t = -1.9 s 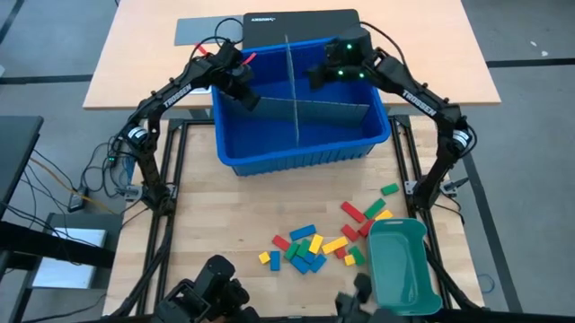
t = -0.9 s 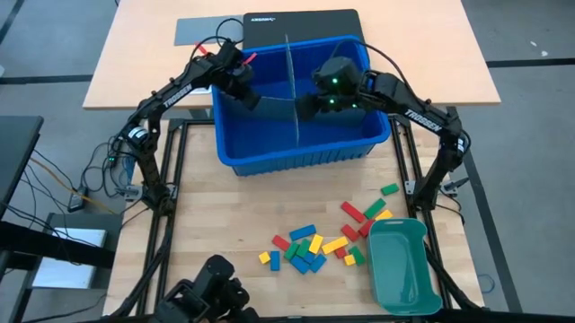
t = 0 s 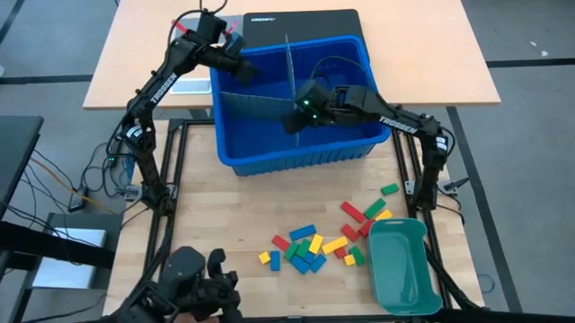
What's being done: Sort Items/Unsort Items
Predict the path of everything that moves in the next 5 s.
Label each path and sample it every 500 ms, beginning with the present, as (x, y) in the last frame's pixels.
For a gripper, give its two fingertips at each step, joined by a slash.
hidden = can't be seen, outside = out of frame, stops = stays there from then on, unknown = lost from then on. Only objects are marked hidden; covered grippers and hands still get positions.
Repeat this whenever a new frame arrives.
robot's left gripper: (261, 73)/(262, 74) (265, 49)/(265, 50) (267, 37)/(267, 38) (261, 14)/(261, 15) (269, 35)/(269, 35) (271, 41)/(270, 42) stops
robot's right gripper: (293, 120)/(304, 117) (291, 123)/(301, 120) (293, 121)/(299, 119) (296, 120)/(297, 120) (295, 124)/(295, 124) (287, 104)/(295, 101) (288, 71)/(296, 71) (287, 81)/(297, 80) (290, 86)/(291, 86) (290, 89)/(291, 89) (290, 91)/(290, 91)

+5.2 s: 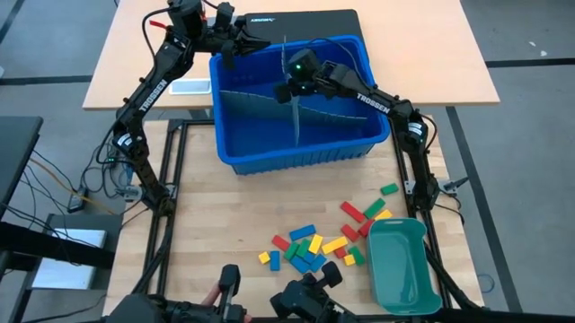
grey cross-shaped divider: (294, 106) (294, 104) (294, 103) (295, 102) (295, 102) (295, 102) (295, 102) (294, 99) (294, 92) (294, 86) (294, 84)
robot's left gripper: (270, 43)/(270, 44) (270, 46)/(270, 46) (271, 50)/(270, 51) (277, 100)/(277, 100) (262, 124)/(262, 124) (256, 118)/(256, 118) (248, 137)/(248, 137) (254, 141)/(254, 141) (255, 145)/(255, 145) (256, 148)/(256, 148) (256, 150)/(256, 150)
robot's right gripper: (292, 91)/(292, 91) (286, 82)/(291, 79) (296, 77)/(303, 70) (333, 93)/(336, 84) (336, 115)/(339, 106) (330, 112)/(333, 102) (339, 111)/(342, 102) (347, 109)/(349, 105) (349, 88)/(349, 88) (349, 82)/(349, 82) (349, 79)/(349, 79)

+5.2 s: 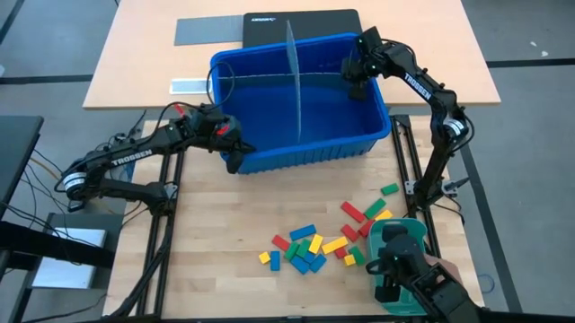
robot's left gripper: (257, 151)/(257, 151) (253, 104)/(253, 104) (234, 68)/(238, 74) (233, 74)/(237, 82) (232, 61)/(236, 70) (236, 77)/(238, 83) (240, 88)/(240, 88) (236, 88)/(236, 88) (233, 81)/(233, 82) (231, 88)/(231, 88) (230, 82)/(230, 82)

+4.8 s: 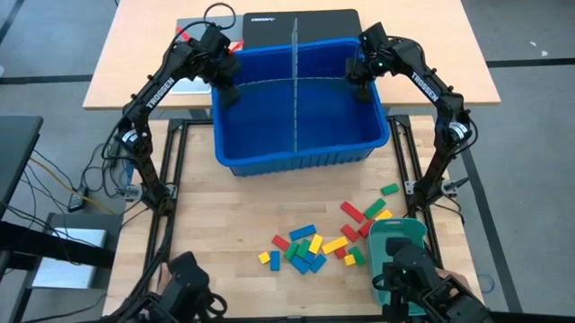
grey cross-shaped divider: (295, 84) (295, 88) (296, 92) (295, 96) (295, 96) (295, 96) (295, 95) (294, 95) (295, 97) stops
robot's left gripper: (230, 84)/(230, 84) (232, 86)/(232, 86) (234, 92)/(234, 93) (237, 101)/(237, 101) (237, 97)/(237, 98) (234, 96)/(235, 99) (237, 90)/(238, 93) (243, 97)/(244, 99) (244, 99)/(245, 101) (246, 102)/(247, 105) (243, 104)/(244, 107)
robot's right gripper: (350, 82)/(350, 82) (352, 89)/(352, 89) (350, 94)/(350, 94) (348, 97)/(348, 96) (348, 96)/(350, 93) (342, 79)/(345, 74) (295, 48)/(296, 48) (294, 57)/(294, 57) (307, 54)/(309, 51) (332, 93)/(335, 86) (329, 98)/(331, 96)

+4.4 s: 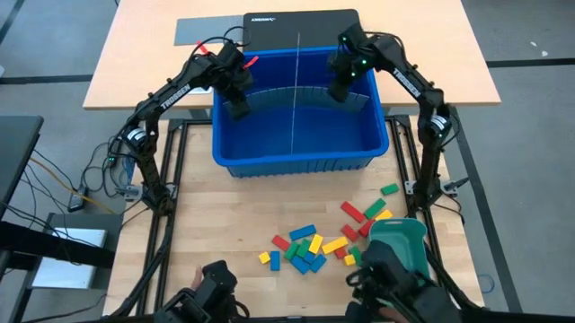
blue plastic bin: (298, 111) (297, 115) (297, 118) (294, 123) (291, 129) stops
grey cross-shaped divider: (295, 97) (295, 100) (295, 103) (295, 109) (294, 113) stops
robot's left gripper: (246, 101)/(247, 103) (244, 104)/(246, 107) (243, 111)/(243, 111) (239, 119)/(239, 119) (244, 116)/(245, 116) (247, 112)/(248, 116) (257, 91)/(257, 91) (269, 110)/(269, 110) (277, 89)/(277, 89) (298, 88)/(298, 88) (276, 117)/(276, 117)
robot's right gripper: (330, 91)/(333, 84) (330, 98)/(332, 94) (333, 100)/(333, 100) (333, 109)/(333, 109) (329, 114)/(330, 112) (324, 121)/(327, 115) (326, 117)/(327, 116) stops

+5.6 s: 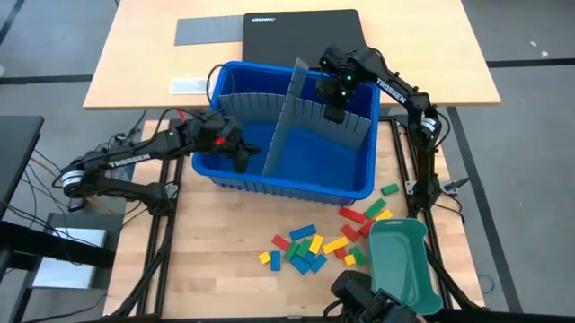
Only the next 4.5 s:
robot's left gripper: (261, 150)/(261, 150) (259, 149)/(259, 149) (262, 144)/(262, 144) (264, 142)/(264, 142) (264, 140)/(265, 141) (264, 140)/(265, 141) (264, 140)/(265, 141) (268, 125)/(268, 126) (266, 118)/(269, 122) (277, 122)/(283, 128)

